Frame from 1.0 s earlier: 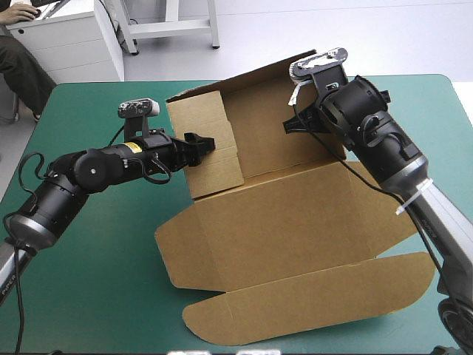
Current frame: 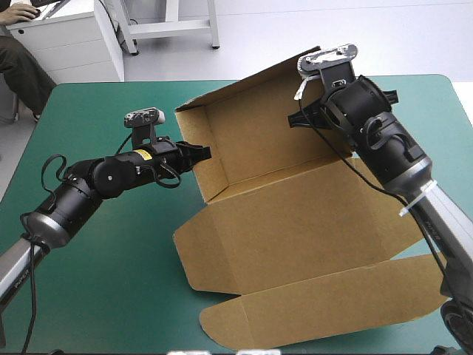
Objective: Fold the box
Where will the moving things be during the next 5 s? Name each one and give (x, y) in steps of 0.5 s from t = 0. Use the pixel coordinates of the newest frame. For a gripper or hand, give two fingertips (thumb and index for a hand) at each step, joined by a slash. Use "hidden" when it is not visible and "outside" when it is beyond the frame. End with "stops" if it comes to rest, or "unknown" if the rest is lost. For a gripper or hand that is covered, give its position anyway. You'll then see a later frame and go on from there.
brown cardboard box: (302, 207) (289, 207) (279, 220) (271, 244) (266, 247) (267, 241) stops
left gripper: (205, 156)/(202, 160) (200, 150)/(197, 153) (203, 153)/(199, 155) (208, 171)/(203, 172) (214, 169)/(208, 171) (217, 139)/(190, 138) (202, 108)/(165, 109) (156, 181)/(122, 172) (121, 254)/(94, 233) (112, 288)/(89, 257) (110, 288)/(89, 256)
right gripper: (331, 121)/(336, 119) (331, 125)/(335, 124) (330, 144)/(334, 143) (323, 172)/(328, 171) (315, 176)/(322, 175) (301, 149)/(343, 146) (314, 129)/(356, 125) (313, 138)/(355, 134) (307, 150)/(349, 147) (304, 175)/(345, 172) (317, 178)/(327, 177)

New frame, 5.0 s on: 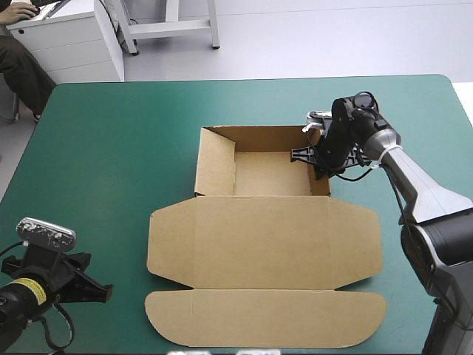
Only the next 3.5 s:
brown cardboard box: (265, 242) (291, 217) (376, 175) (403, 183) stops
left gripper: (110, 288)/(89, 256) (109, 289)/(89, 257) (109, 289)/(88, 258) (109, 288)/(87, 257) (109, 287)/(87, 255) (109, 282)/(87, 249) (108, 278)/(88, 237) (107, 299)/(90, 250)
right gripper: (319, 178)/(325, 177) (351, 162)/(356, 162) (439, 134)/(444, 135) outside outside (452, 132)/(472, 144) (392, 188)/(414, 164) (384, 255)/(404, 208)
human hand: (30, 18)/(37, 12) (29, 18)/(36, 12) (27, 17)/(33, 11) (22, 15)/(27, 8) outside outside outside outside

